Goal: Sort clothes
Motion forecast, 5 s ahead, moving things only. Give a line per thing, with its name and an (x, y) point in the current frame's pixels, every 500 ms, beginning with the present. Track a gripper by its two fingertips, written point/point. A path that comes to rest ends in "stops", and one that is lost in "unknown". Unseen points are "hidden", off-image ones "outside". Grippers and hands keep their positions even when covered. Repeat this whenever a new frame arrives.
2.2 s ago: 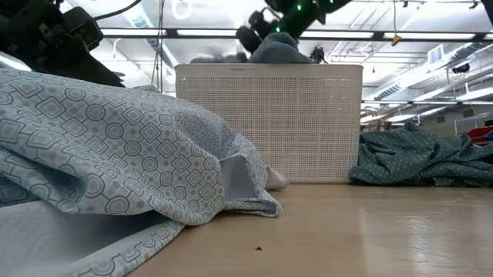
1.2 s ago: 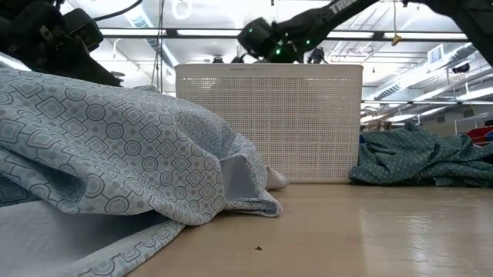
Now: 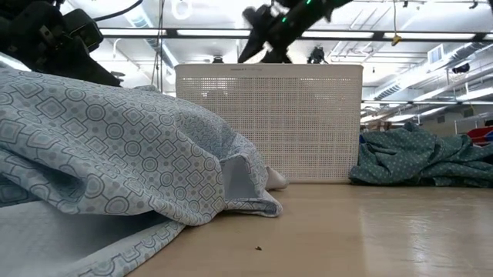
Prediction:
red sock: hidden hidden hidden hidden hidden hidden hidden hidden (201, 34) (243, 16) (273, 44)
robot's left gripper: (126, 97)/(122, 91) (125, 97)/(120, 90) (117, 92)/(111, 85) (116, 118)/(114, 114) (125, 150)/(124, 148) (125, 183)/(124, 183) (143, 142)/(143, 142) (171, 80)/(171, 80) (196, 8)/(196, 8) outside (270, 48)/(270, 48)
robot's right gripper: (240, 62)/(250, 72) (266, 14)/(274, 27) (321, 5)/(328, 23) (345, 43)/(351, 63) (368, 31)/(366, 56) (368, 29)/(365, 53) (371, 42)/(367, 61) (373, 63)/(370, 76) (385, 63)/(381, 80) (397, 55)/(391, 73) (398, 56)/(391, 73)

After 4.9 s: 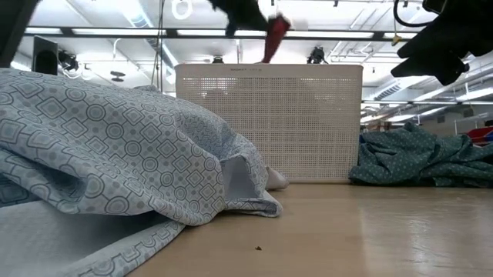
light blue patterned shirt: (112, 171) (112, 171) (112, 171) (112, 171) (112, 171) (112, 171) (112, 171) (112, 171) (112, 171) (129, 159) (174, 144)
robot's left gripper: (270, 34)/(270, 34) (264, 68)/(268, 64) (240, 47)/(243, 42) (206, 12)/(207, 5) (184, 17)/(183, 10) (169, 63)/(166, 55) (156, 100)/(149, 89) (131, 136)/(121, 126) (146, 133)/(146, 133) (202, 27)/(202, 27) outside

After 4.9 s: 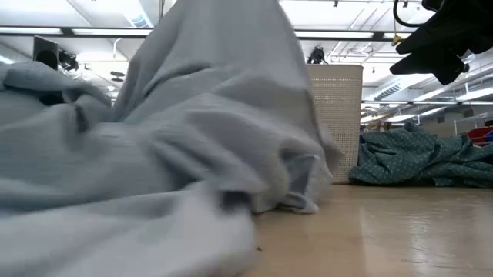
light blue patterned shirt: (160, 150) (230, 119) (235, 91) (228, 81) (239, 102) (238, 105) (238, 108) stops
robot's left gripper: outside outside outside outside outside (249, 58)/(249, 58) (254, 94)/(256, 94) (251, 69)/(253, 67) (234, 17)/(234, 10) (197, 17)/(195, 7) (148, 82)/(146, 75)
robot's right gripper: (396, 52)/(390, 70) (396, 52)/(390, 70) (396, 52)/(390, 70) (394, 53)/(388, 71) (392, 59)/(387, 75) (391, 58)/(387, 74) (392, 58)/(387, 74) (392, 58)/(387, 74) (388, 61)/(383, 75) (377, 45)/(373, 62) (325, 69)/(326, 73)

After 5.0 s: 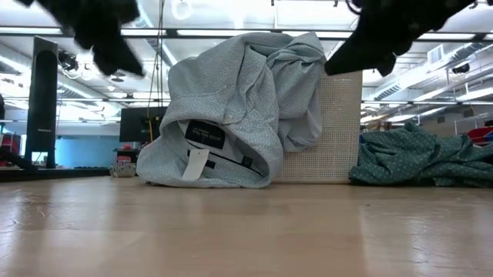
light blue patterned shirt: (237, 112) (237, 112) (237, 112) (236, 110) (240, 103) (250, 83) (258, 81) (265, 96) (263, 106) stops
white perforated laundry basket: (269, 124) (269, 124) (269, 124) (269, 124) (283, 124) stops
robot's left gripper: (148, 82)/(146, 75) (139, 126)/(139, 127) (152, 152)/(152, 152) (186, 152)/(186, 152) (223, 98)/(223, 98) (233, 53)/(233, 53) outside (235, 14)/(235, 14) (221, 36)/(221, 36) (178, 14)/(178, 14) (142, 66)/(142, 66)
robot's right gripper: (325, 69)/(326, 73) (317, 140)/(317, 140) (291, 159)/(291, 159) (267, 148)/(267, 148) (231, 99)/(231, 99) (237, 49)/(237, 49) outside (296, 8)/(296, 8) (325, 22)/(325, 22) (329, 27)/(331, 34) (336, 52)/(338, 63)

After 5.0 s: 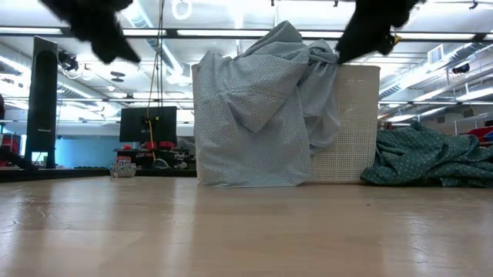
light blue patterned shirt: (263, 106) (260, 106) (257, 100) (265, 86) (273, 75) (280, 82) (283, 89) (280, 94) stops
robot's left gripper: (142, 66)/(142, 66) (133, 107)/(133, 107) (137, 98)/(137, 98) (138, 96)/(138, 96) (138, 96)/(138, 96) (138, 97)/(138, 97) (138, 97)/(138, 97) (141, 93)/(141, 93) stops
robot's right gripper: (336, 52)/(338, 63) (283, 113)/(292, 114) (223, 101)/(237, 103) (221, 15)/(221, 15) outside (300, 14)/(300, 14) (295, 75)/(295, 75) (280, 145)/(281, 145) (277, 116)/(285, 117) (294, 56)/(305, 64) (317, 16)/(324, 27)

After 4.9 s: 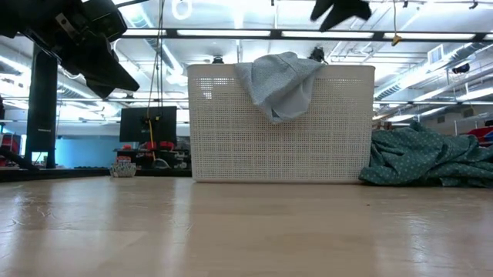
light blue patterned shirt: (279, 96) (279, 96) (279, 96) (275, 92) (275, 82) (276, 81) (277, 95) hidden hidden hidden hidden
robot's left gripper: (141, 93)/(141, 93) (141, 93)/(141, 93) (142, 90)/(142, 90) (143, 89)/(143, 89) (143, 89)/(143, 89) (143, 90)/(143, 90) (143, 88)/(143, 88) (143, 89)/(143, 89) (143, 89)/(143, 89) (144, 88)/(144, 88) (147, 84)/(147, 84)
robot's right gripper: (313, 21)/(321, 32) (345, 65)/(347, 66) (324, 107)/(324, 107) (290, 79)/(290, 79) (271, 30)/(271, 30) (281, 9)/(281, 9) (275, 90)/(275, 90) (261, 135)/(262, 135) (269, 83)/(276, 87) (317, 41)/(325, 47) (396, 50)/(408, 52)

